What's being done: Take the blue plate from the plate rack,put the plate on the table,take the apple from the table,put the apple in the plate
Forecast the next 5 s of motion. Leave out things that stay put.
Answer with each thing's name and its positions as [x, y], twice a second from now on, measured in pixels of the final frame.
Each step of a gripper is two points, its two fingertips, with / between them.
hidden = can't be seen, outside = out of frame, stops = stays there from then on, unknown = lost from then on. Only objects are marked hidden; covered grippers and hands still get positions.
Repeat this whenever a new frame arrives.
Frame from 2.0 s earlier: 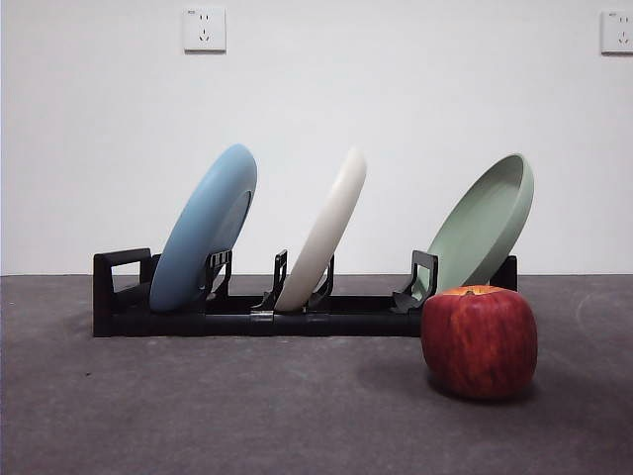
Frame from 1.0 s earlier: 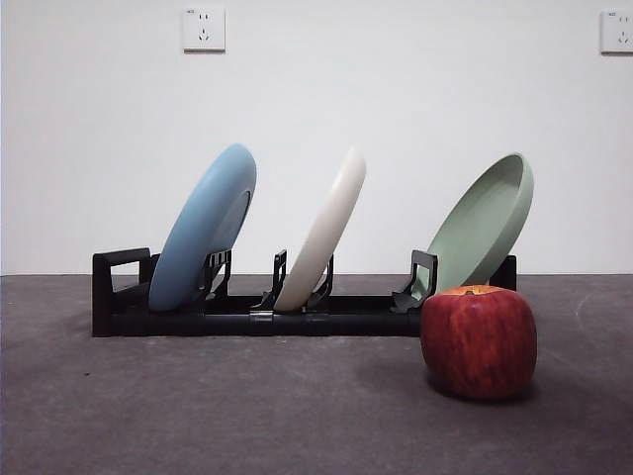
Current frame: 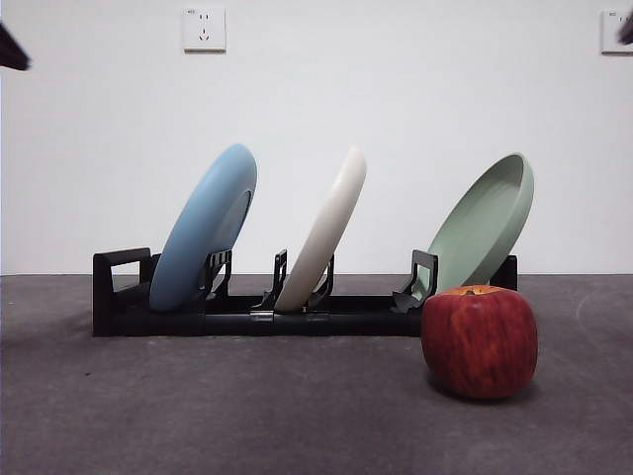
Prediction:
blue plate: [204, 228] [204, 228] [204, 228] [200, 187] [189, 82] [133, 25] [145, 154] [175, 332] [193, 363] [200, 375] [200, 375]
left gripper: [26, 69]/[30, 62] [115, 90]/[139, 72] [195, 122]/[239, 100] [207, 175]/[258, 163] outside outside [209, 117]/[220, 124] [255, 311]/[262, 322] outside outside outside
right gripper: [618, 38]/[623, 44] [564, 66]/[601, 97] [556, 58]/[609, 104] [556, 58]/[609, 104] [556, 58]/[609, 104] [557, 60]/[610, 105] [561, 66]/[616, 111] [557, 72]/[618, 121] [536, 77]/[610, 136] [477, 177]/[578, 203] [412, 334]/[522, 314]

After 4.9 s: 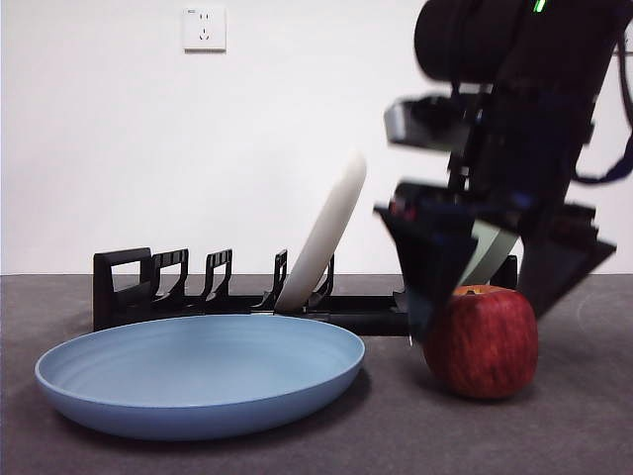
red apple: [479, 342] [454, 295] [286, 220] [230, 306] [219, 330] [213, 331] stops
left gripper: outside outside outside outside outside outside outside outside [69, 105]/[77, 96] [50, 77]/[58, 69] outside
right gripper: [415, 340]/[527, 322] [398, 311]/[503, 285] [229, 234]/[326, 240] [175, 330]/[276, 317] [160, 333]/[273, 324] [198, 139]/[310, 174] outside outside [498, 67]/[504, 76] stops

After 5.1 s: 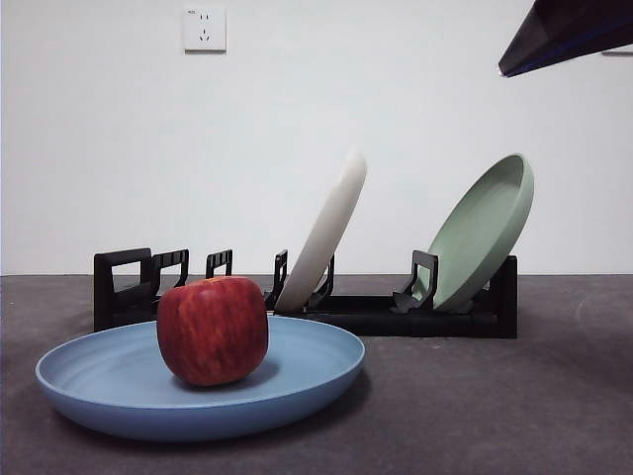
right gripper: [498, 67]/[504, 76] [498, 67]/[504, 76] [498, 67]/[504, 76] [521, 44]/[527, 53] outside outside outside outside outside outside outside

